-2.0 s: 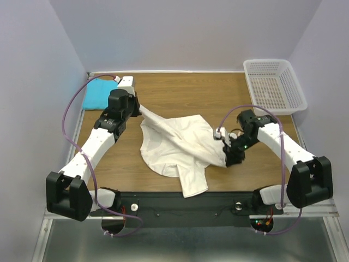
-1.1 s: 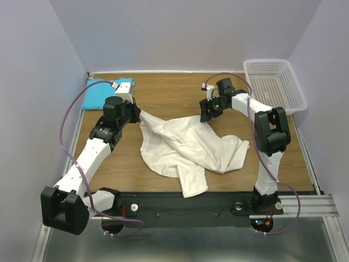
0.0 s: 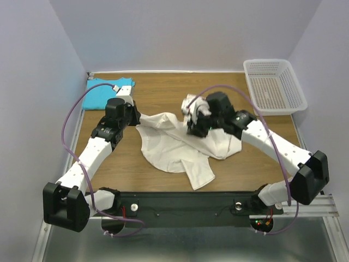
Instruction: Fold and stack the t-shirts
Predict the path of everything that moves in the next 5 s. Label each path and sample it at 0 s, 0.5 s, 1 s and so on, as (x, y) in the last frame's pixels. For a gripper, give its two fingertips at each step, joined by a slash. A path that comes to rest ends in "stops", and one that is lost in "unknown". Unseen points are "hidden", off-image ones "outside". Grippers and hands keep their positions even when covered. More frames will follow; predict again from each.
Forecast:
white t-shirt: (184, 145) (184, 148) (184, 148) (184, 148) (184, 148) (185, 145) (188, 136) (190, 125) (190, 121) stops
robot's left gripper: (140, 114)/(140, 114) (140, 114)/(140, 114) (140, 114)/(140, 114) (140, 114)/(140, 114) (140, 114)/(140, 114) (140, 114)/(140, 114) (150, 85)/(150, 85) (151, 78)/(151, 78) (147, 77)/(154, 76) (135, 81)/(147, 80) (145, 152)/(152, 147)
robot's right gripper: (189, 132)/(190, 127) (205, 127)/(210, 116) (192, 164)/(188, 152) (189, 169)/(188, 159) (190, 161)/(190, 156) (195, 146)/(195, 146) (225, 92)/(225, 92) (241, 80)/(241, 80) (237, 82)/(248, 77) (226, 90)/(239, 79) (239, 137)/(251, 131)

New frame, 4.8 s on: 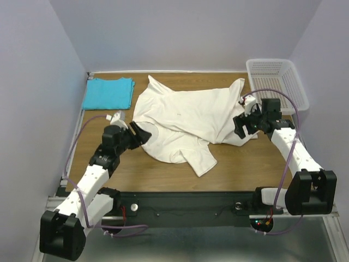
white t-shirt: (190, 121) (190, 121) (190, 121) (190, 121) (190, 122) (190, 127) (193, 129) (195, 130) (197, 132) (197, 132) (196, 136)
robot's left gripper: (142, 136)/(150, 133) (150, 155)/(156, 148) (156, 155)/(161, 149) (159, 152)/(159, 152) (148, 152)/(148, 152) (138, 144)/(138, 144) (137, 152)/(137, 152) (140, 163)/(145, 159) (143, 167)/(150, 162) (152, 172)/(152, 172) (145, 171)/(145, 171)
robot's right gripper: (234, 131)/(247, 122) (247, 139)/(257, 137) (253, 133)/(263, 134) (255, 132)/(256, 132) (266, 124)/(266, 124) (272, 140)/(272, 140) (272, 152)/(272, 152) (265, 161)/(279, 154) (249, 137)/(262, 134) (247, 131)/(260, 128) (248, 126)/(261, 123)

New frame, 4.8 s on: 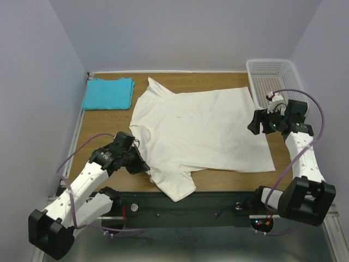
white t-shirt: (197, 132) (193, 141) (191, 145) stops
robot's left gripper: (149, 169)/(149, 169) (141, 173)/(142, 172) (138, 132)/(152, 126) (134, 89)/(145, 84) (132, 86)/(143, 82) (134, 86)/(144, 83) (131, 88)/(141, 84) (131, 88)/(141, 85) (131, 83)/(141, 79) (137, 89)/(144, 87) (144, 94)/(144, 94)
robot's right gripper: (248, 126)/(262, 123) (247, 125)/(260, 122) (238, 117)/(249, 113) (234, 83)/(241, 83) (231, 88)/(238, 87) (236, 90)/(244, 89) (236, 93)/(243, 92) (237, 93)/(238, 93) (236, 96)/(236, 96) stops

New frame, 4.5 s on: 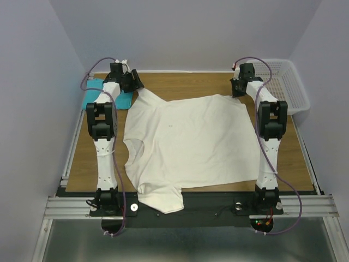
white t-shirt: (191, 145) (191, 145) (191, 145) (191, 145) (191, 145) (191, 145) (191, 145) (191, 145) (191, 138) (192, 120) (187, 99)
robot's left gripper: (136, 89)/(144, 86) (145, 93)/(145, 93) (140, 108)/(146, 107) (131, 98)/(138, 96) (131, 102)/(138, 99) (133, 106)/(139, 102) (134, 108)/(140, 103) (136, 101)/(138, 100) (133, 89)/(133, 89) (122, 61)/(122, 61) (103, 51)/(103, 51)
robot's right gripper: (234, 96)/(234, 96) (234, 98)/(234, 98) (233, 100)/(233, 100) (233, 98)/(233, 98) (233, 98)/(233, 98) (233, 98)/(233, 98) (233, 98)/(233, 98) (233, 98)/(233, 98) (233, 89)/(233, 89) (250, 56)/(250, 56) (268, 38)/(268, 38)

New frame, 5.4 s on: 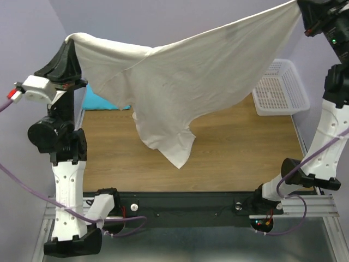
white t-shirt: (183, 79) (188, 98) (201, 134) (187, 140) (183, 121) (166, 74) (191, 123) (166, 135) (168, 135) (168, 130) (176, 99)
robot's left gripper: (68, 38)/(68, 38) outside (100, 59)/(100, 59) (122, 84)/(122, 84) (105, 68)/(105, 68) (32, 64)/(32, 64) (51, 73)/(51, 73) (96, 77)/(96, 77) (110, 86)/(110, 86) (105, 77)/(105, 77) (42, 67)/(42, 67)
robot's right gripper: outside outside (271, 44)/(271, 44) (229, 90)/(229, 90) (234, 56)/(234, 56) outside outside (237, 59)/(237, 59) (231, 83)/(231, 83) (235, 72)/(235, 72) (289, 19)/(289, 19)

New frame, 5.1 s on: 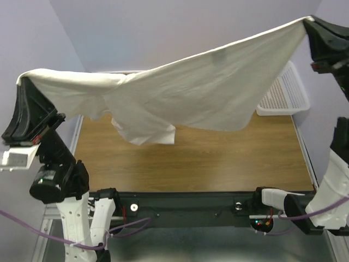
white t-shirt: (177, 93) (177, 134) (177, 150) (177, 143) (183, 136) stops
robot's left gripper: (24, 71)/(24, 71) (41, 63)/(41, 63) (124, 83)/(124, 83) (130, 77)/(130, 77) (126, 78)/(126, 78) (125, 78)/(125, 78) (124, 79)/(124, 79) (129, 84)/(129, 84) (129, 87)/(129, 87) (131, 92)/(131, 92) (131, 92)/(131, 92)
robot's right gripper: (314, 10)/(314, 10) (278, 51)/(278, 51) (237, 94)/(237, 94) (237, 91)/(237, 91) (235, 75)/(235, 75) (234, 78)/(234, 78) (233, 78)/(233, 78) (236, 78)/(236, 78) (238, 81)/(238, 81) stops

